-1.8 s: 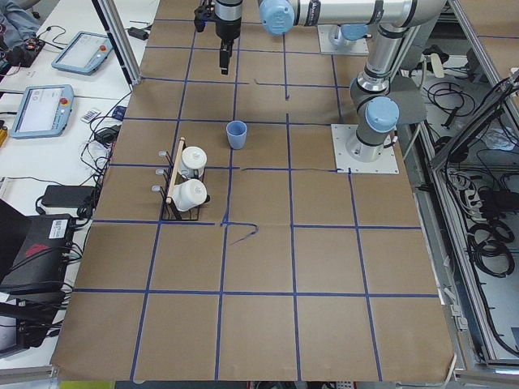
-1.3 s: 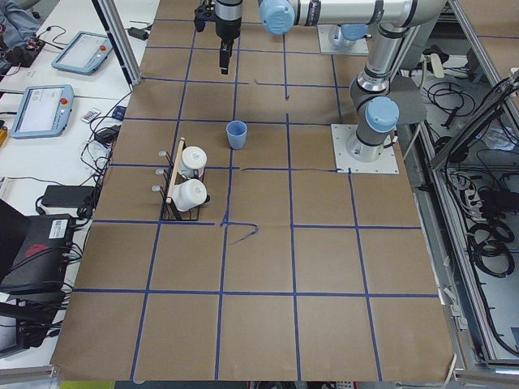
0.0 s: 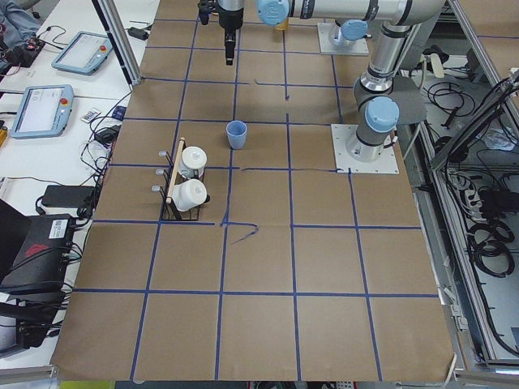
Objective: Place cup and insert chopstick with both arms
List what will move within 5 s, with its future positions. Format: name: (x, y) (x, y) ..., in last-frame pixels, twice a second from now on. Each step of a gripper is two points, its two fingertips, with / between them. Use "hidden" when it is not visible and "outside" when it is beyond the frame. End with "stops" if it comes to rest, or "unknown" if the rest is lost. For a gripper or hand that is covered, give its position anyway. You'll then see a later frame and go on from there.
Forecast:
light blue cup: (236, 135) (236, 135) (236, 135) (236, 135) (236, 135) (235, 126) (234, 114) (233, 100) (232, 79) (230, 70) (229, 71)
robot's left gripper: (230, 66)/(230, 50) (231, 67)/(232, 51) (229, 110)/(230, 92) (234, 142)/(235, 125) (235, 148)/(235, 131) (237, 148)/(237, 138) (235, 137)/(235, 136) (233, 104)/(233, 103) (234, 76)/(234, 75) (230, 73)/(230, 72) (230, 77)/(230, 76)
robot's right gripper: outside outside outside outside outside (271, 3)/outside (276, 4)/outside (278, 3)/outside (278, 1)/outside outside outside

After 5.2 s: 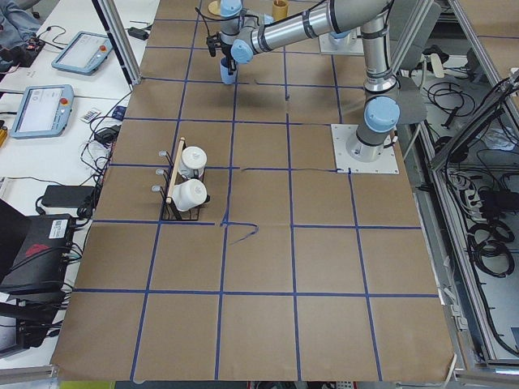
pink chopstick: hidden hidden hidden (227, 28) hidden (224, 46) (226, 51) (224, 53) stops
robot's left gripper: (231, 77)/(230, 76) (225, 73)/(222, 60) (211, 71)/(212, 55) (213, 73)/(215, 56) (214, 74)/(216, 57) (216, 74)/(218, 57) (218, 75)/(221, 58) (220, 73)/(219, 57) (225, 65)/(222, 49) stops
robot's right gripper: outside outside outside (234, 4)/(236, 4) (220, 20)/(222, 20) (224, 28)/(227, 28) (223, 29)/(227, 28) (215, 22)/(232, 21) (224, 1)/outside outside outside

